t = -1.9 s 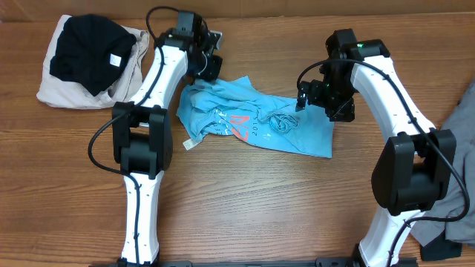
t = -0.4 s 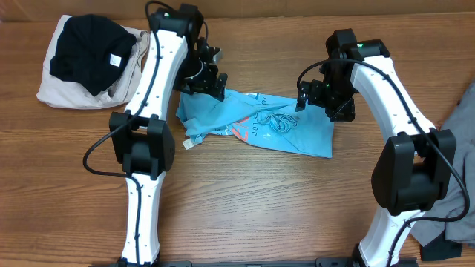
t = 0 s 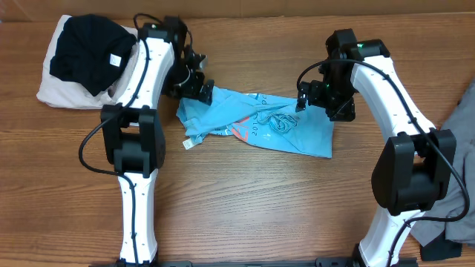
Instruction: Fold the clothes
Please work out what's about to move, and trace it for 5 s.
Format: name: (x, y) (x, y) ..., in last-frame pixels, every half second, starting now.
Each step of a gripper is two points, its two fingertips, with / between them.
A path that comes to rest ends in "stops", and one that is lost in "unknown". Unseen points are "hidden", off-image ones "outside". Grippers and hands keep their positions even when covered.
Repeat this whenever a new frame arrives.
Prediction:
light blue printed T-shirt: (257, 122) (257, 122) (237, 117) (248, 117) (263, 121) (276, 125) (278, 126) (279, 127) (275, 124) (268, 119) (232, 91)
robot's left gripper: (183, 99)/(211, 104) (196, 108)/(198, 109) (180, 99)/(181, 99) (207, 89)/(208, 89) (284, 101)/(285, 101) (284, 100)/(299, 103) (281, 101)/(312, 113) (291, 115)/(318, 133) (291, 122)/(316, 144) (283, 121)/(294, 139) (261, 127)/(262, 129)
robot's right gripper: (297, 111)/(330, 119) (297, 111)/(330, 119) (304, 121)/(304, 121) (297, 135)/(297, 135) (297, 135)/(297, 135) (302, 132)/(302, 132) (369, 70)/(384, 83) (383, 76)/(403, 93) stops

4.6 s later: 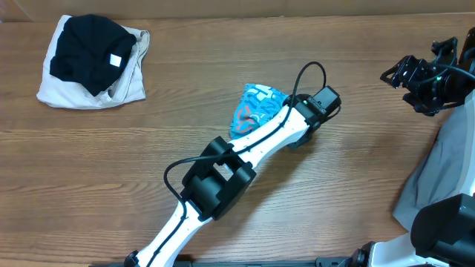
light blue printed T-shirt: (266, 117) (223, 85) (180, 53) (96, 36) (0, 13) (73, 43) (88, 43) (110, 44) (111, 45) (106, 47) (106, 47)
robot's left gripper: (282, 125)/(285, 131) (250, 125)/(251, 126) (199, 51)/(201, 52) (90, 12)/(92, 12) (32, 8)/(35, 8) (103, 32)/(105, 33) (135, 41)/(168, 51) (71, 6)/(111, 2) (96, 71)/(127, 65) (90, 62)/(123, 56) outside
robot's right gripper: (381, 78)/(403, 96) (381, 77)/(404, 96) (381, 77)/(404, 96) (381, 78)/(403, 97) (379, 85)/(402, 104) (378, 86)/(402, 105) (379, 86)/(402, 105) (380, 85)/(404, 105) (380, 85)/(404, 105) (378, 84)/(406, 106) (402, 64)/(438, 86)

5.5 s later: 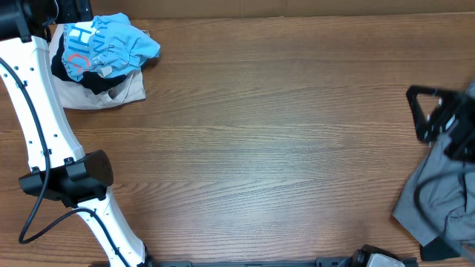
robot's left gripper: (38, 5)/(85, 1) (38, 5)/(85, 1) (38, 5)/(85, 1) (38, 5)/(85, 2) (38, 5)/(85, 1) (38, 5)/(85, 1) (38, 5)/(85, 1) (38, 5)/(85, 1) (62, 59)/(118, 61) (94, 101)/(145, 107) (119, 139)/(163, 145)
robot's right gripper: (409, 92)/(453, 102) (410, 106)/(459, 113) (367, 135)/(414, 127) (327, 154)/(364, 142) (328, 154)/(366, 145) (323, 158)/(359, 148) stops

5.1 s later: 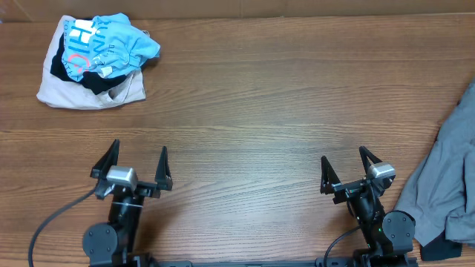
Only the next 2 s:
robot's left gripper: (120, 142)/(163, 148) (130, 153)/(170, 158) stops

